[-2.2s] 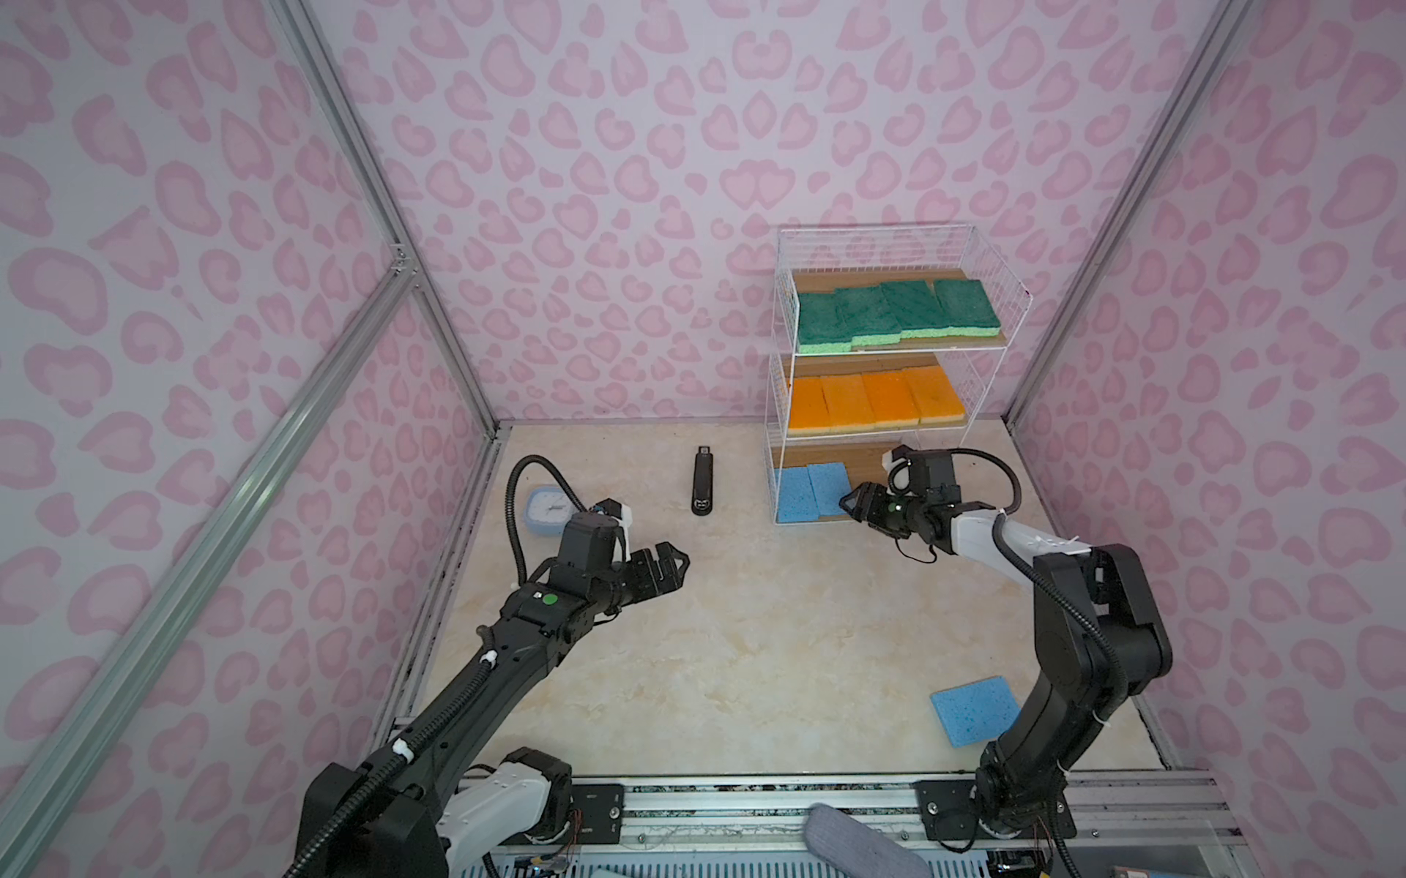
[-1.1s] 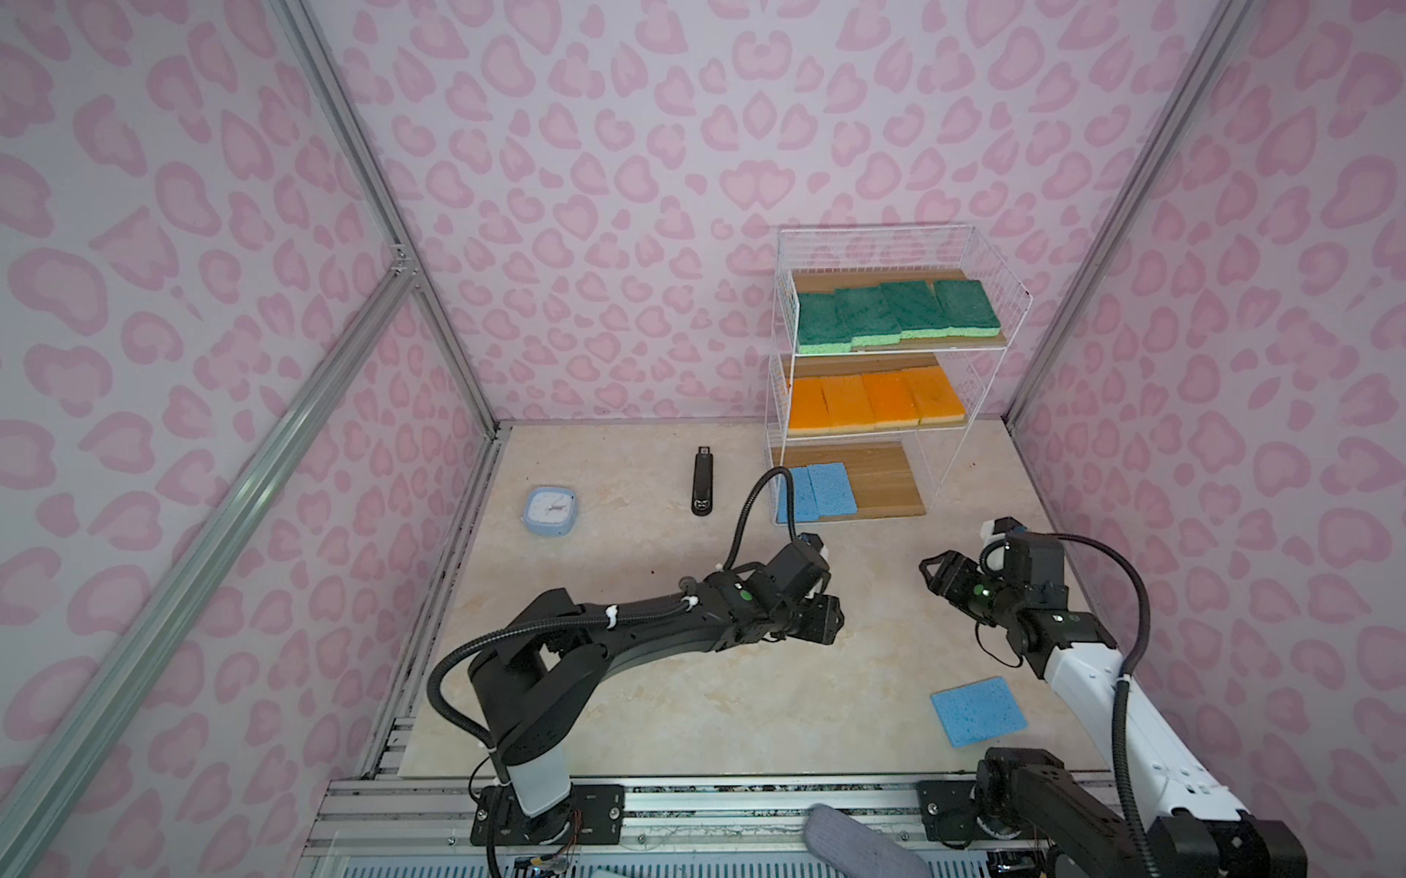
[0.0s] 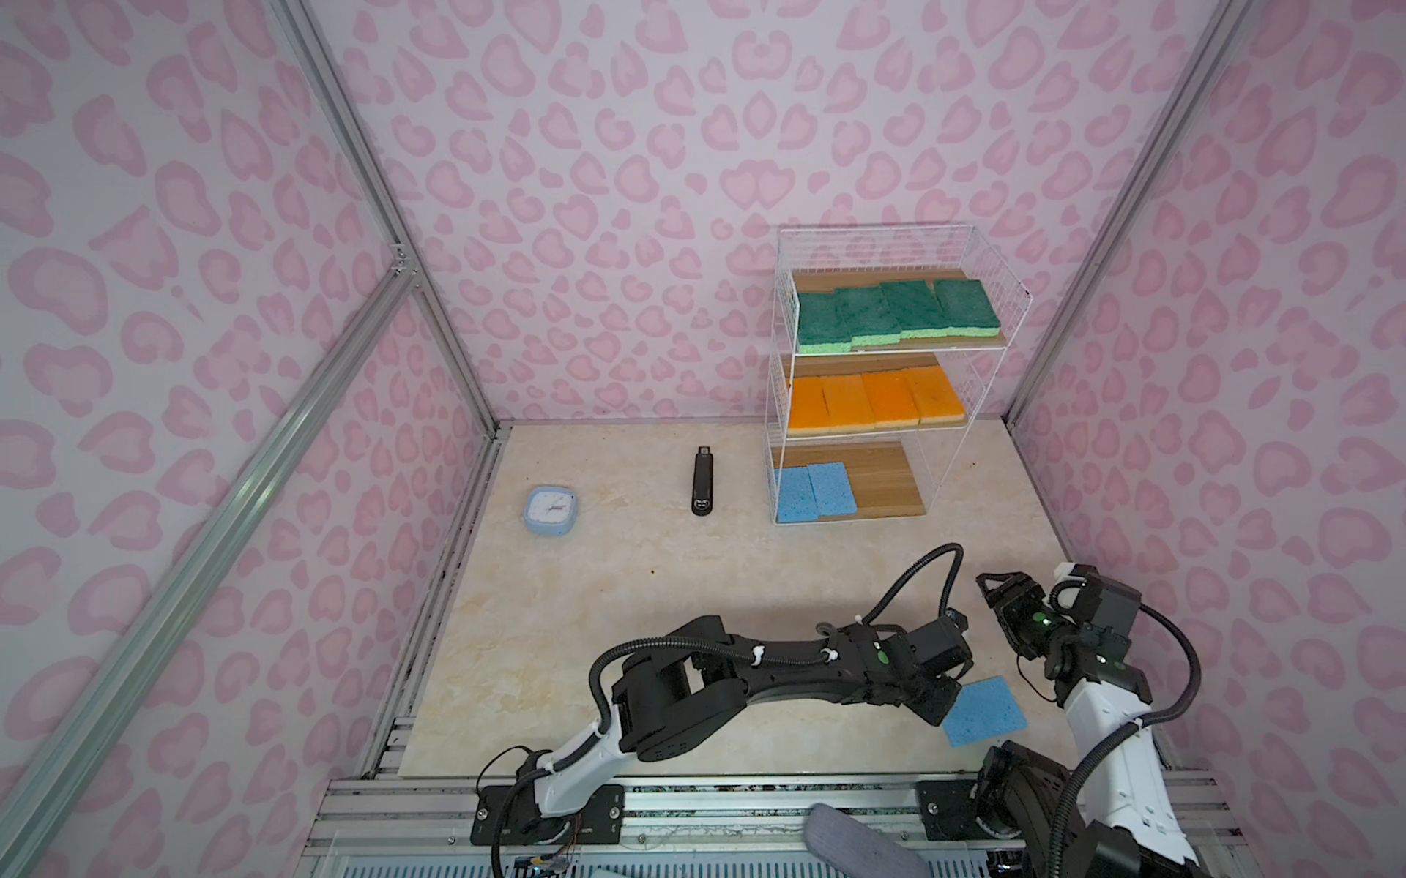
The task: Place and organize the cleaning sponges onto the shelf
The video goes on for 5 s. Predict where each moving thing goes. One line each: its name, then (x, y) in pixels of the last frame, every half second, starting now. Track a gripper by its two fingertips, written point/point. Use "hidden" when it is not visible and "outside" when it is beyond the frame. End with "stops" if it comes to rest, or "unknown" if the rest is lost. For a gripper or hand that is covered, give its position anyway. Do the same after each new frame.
blue sponge: (978, 709) (978, 709) (967, 701) (914, 674) (833, 610) (767, 555) (762, 547) (762, 544) (828, 529) (873, 520) (884, 520)
robot's left gripper: (928, 685)/(955, 704) (937, 690)/(958, 707) (950, 698)/(952, 699) (886, 671)/(888, 672) (806, 614)/(808, 614) (749, 567)/(750, 567) (745, 561)/(747, 561) (745, 559)/(748, 558) (695, 570)/(747, 559) (682, 579)/(734, 570) (664, 587)/(717, 579)
robot's right gripper: (980, 577)/(996, 606) (981, 572)/(995, 601) (984, 572)/(997, 601) (980, 566)/(991, 595) (915, 567)/(927, 588) (813, 587)/(824, 599) (776, 574)/(783, 581) (779, 574)/(779, 575) (838, 549)/(838, 549) (873, 526)/(874, 527) (896, 544)/(897, 545)

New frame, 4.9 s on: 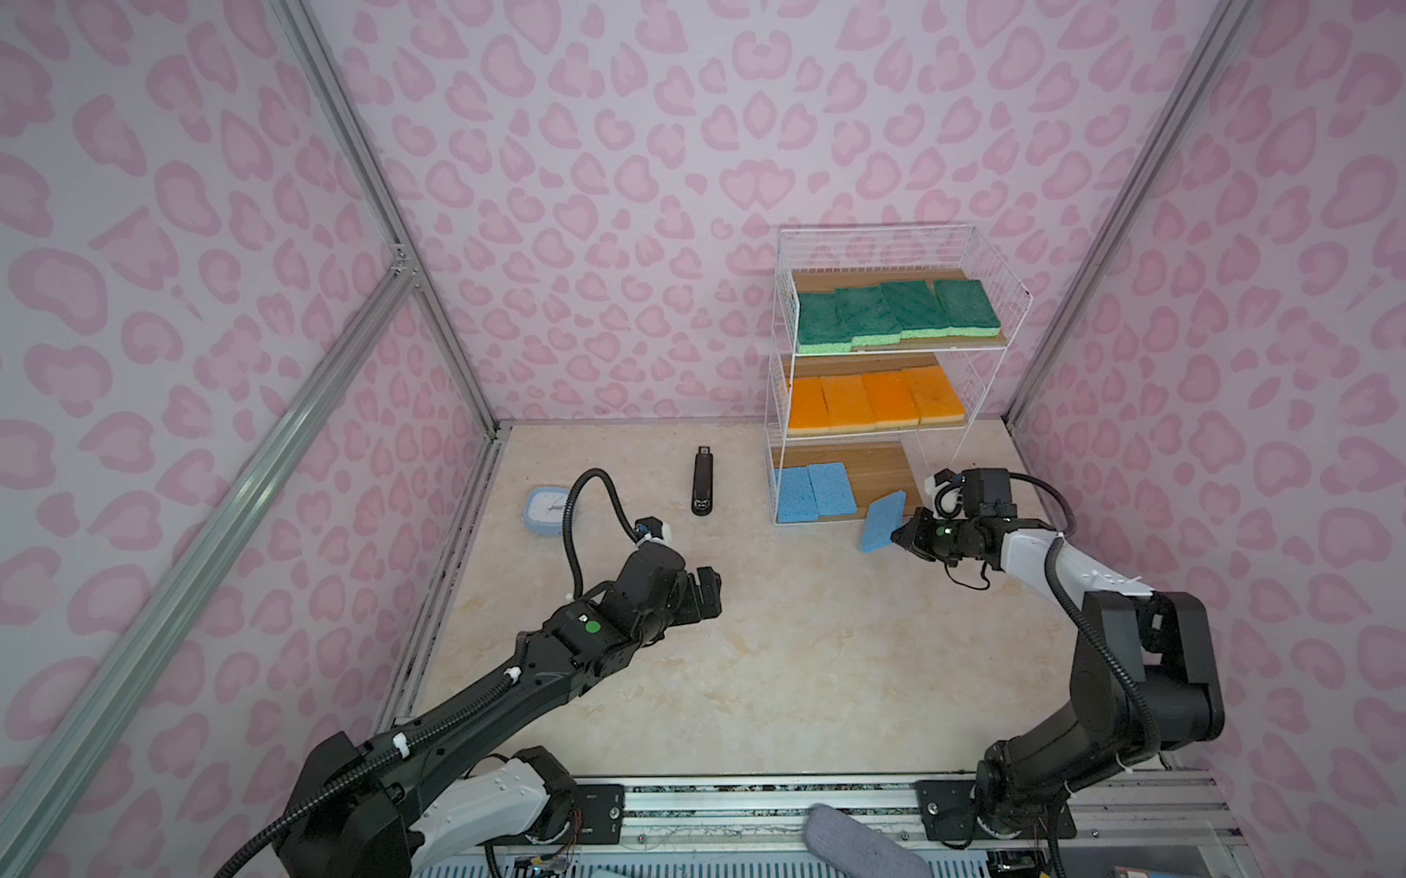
blue sponge: (883, 520) (888, 521) (892, 522) (892, 522) (890, 521) (883, 512) (877, 507) (878, 507) (879, 507) (888, 495) (887, 481)
robot's right gripper: (893, 537)/(893, 537) (910, 545)/(912, 545) (902, 523)/(924, 535) (906, 572)/(907, 573) (900, 564)/(901, 564) (903, 538)/(904, 540) (892, 536)/(893, 538) (885, 528)/(891, 543) (882, 525)/(884, 534) (896, 522)/(896, 523) (886, 494)/(887, 496)

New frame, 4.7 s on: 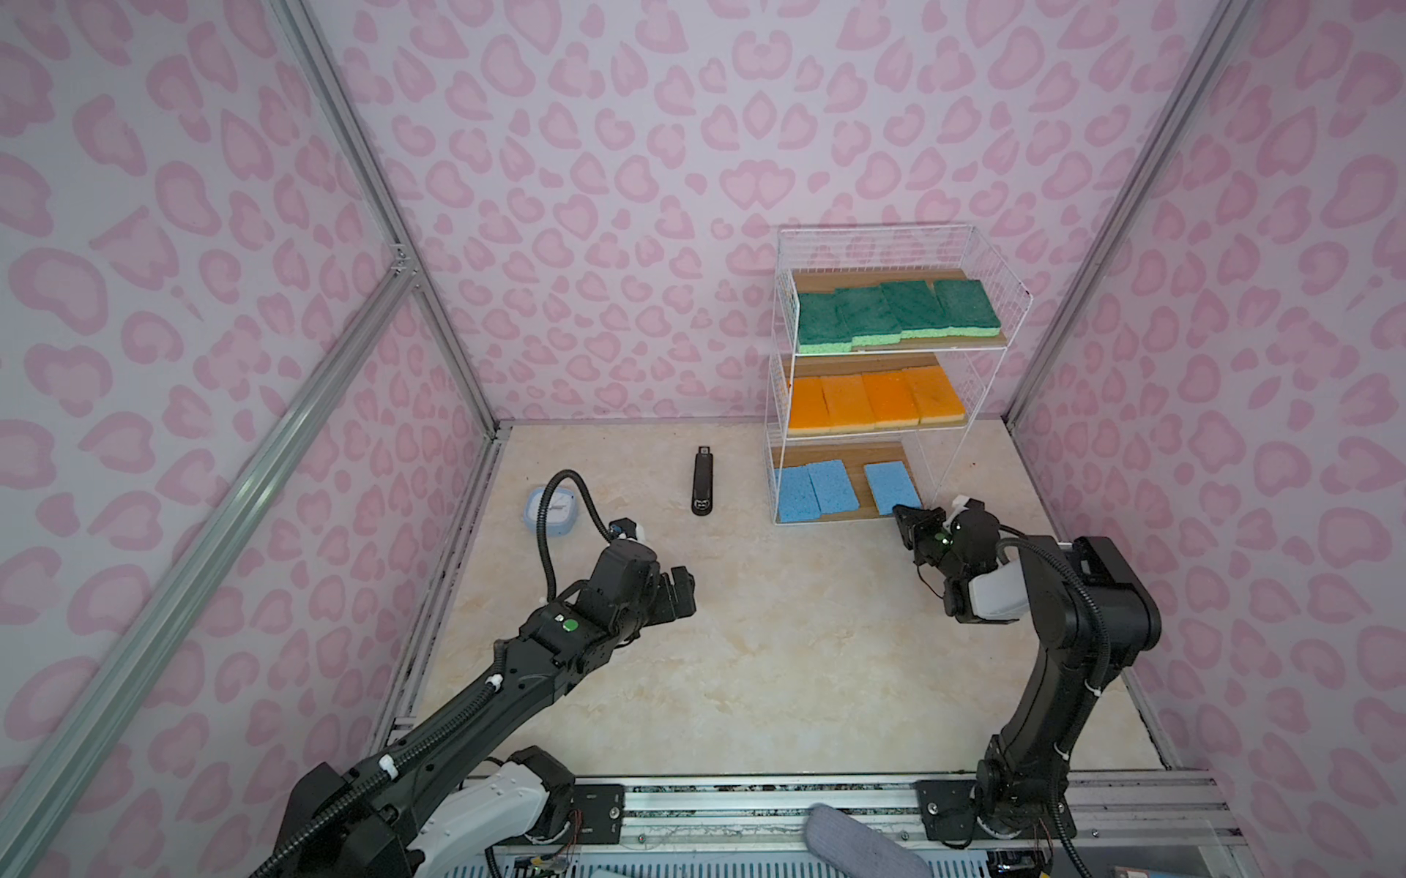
blue sponge: (892, 487) (883, 476) (876, 480) (866, 487) (879, 479) (892, 471) (880, 480) stops
robot's right gripper: (895, 507)/(895, 508) (886, 491)/(886, 493) (876, 500)/(877, 502) (870, 504)/(871, 506) (888, 488)/(889, 491) (902, 476)/(903, 478) (881, 497)/(882, 499) (879, 482)/(879, 484) (870, 491)/(871, 494) (875, 499)/(876, 503) (886, 474)/(886, 478)

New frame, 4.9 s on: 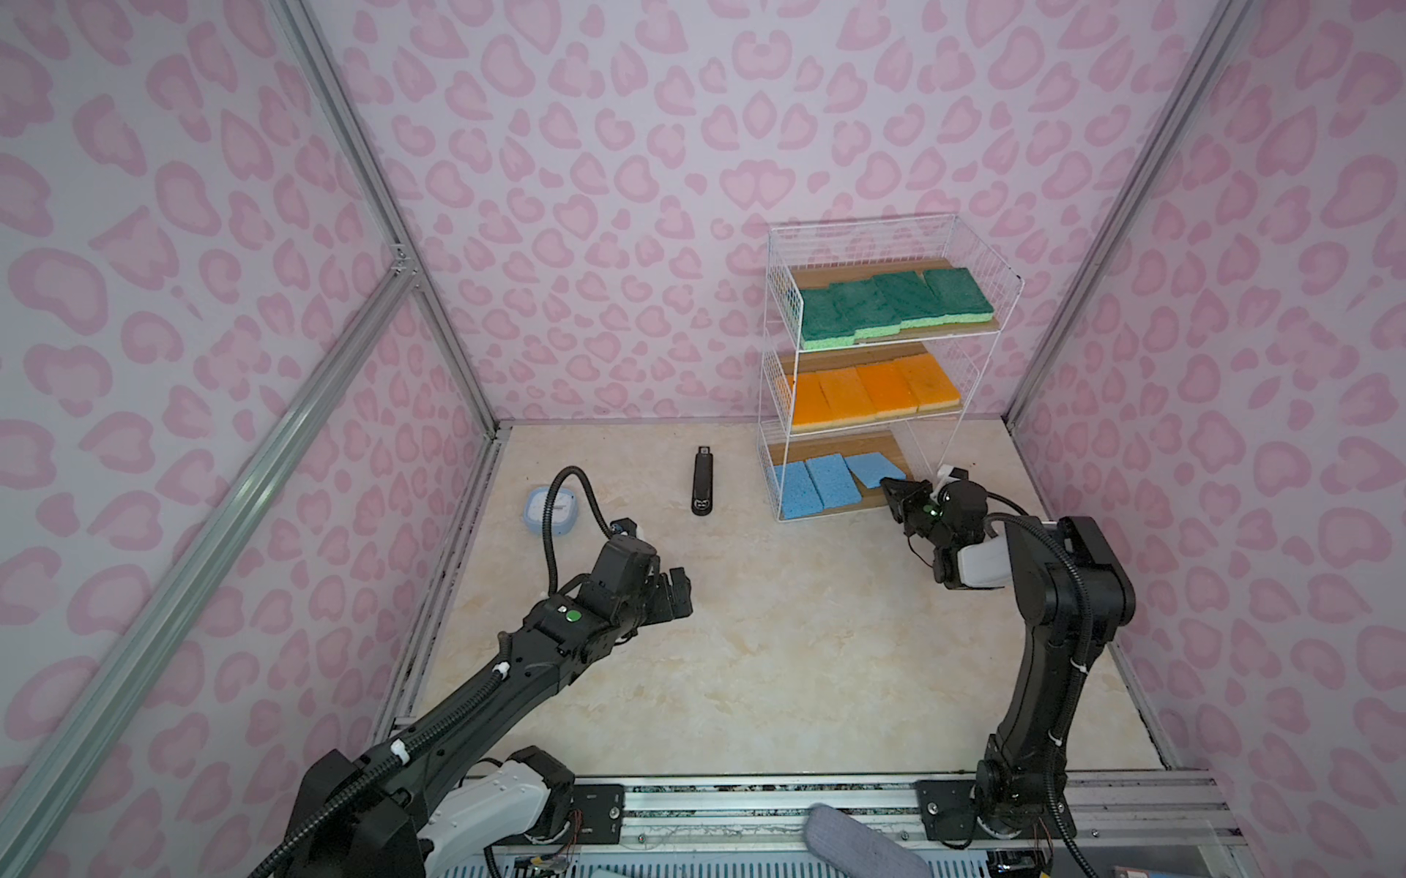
robot's left gripper: (634, 593)/(688, 583) (636, 594)/(689, 583) (637, 590)/(691, 579) (638, 588)/(692, 578) (634, 585)/(688, 574) (606, 578)/(664, 565) (534, 581)/(599, 564) (530, 563)/(593, 552) (510, 574)/(567, 559) (518, 557)/(573, 542) (511, 548)/(565, 529)
robot's right gripper: (883, 479)/(884, 483) (883, 485)/(884, 489) (881, 492)/(882, 496) (874, 493)/(877, 500) (871, 479)/(879, 498) (880, 495)/(897, 515) (903, 530)/(948, 544) (947, 557)/(1004, 574) (951, 568)/(1011, 584) (961, 558)/(1021, 578) (969, 552)/(1027, 575)

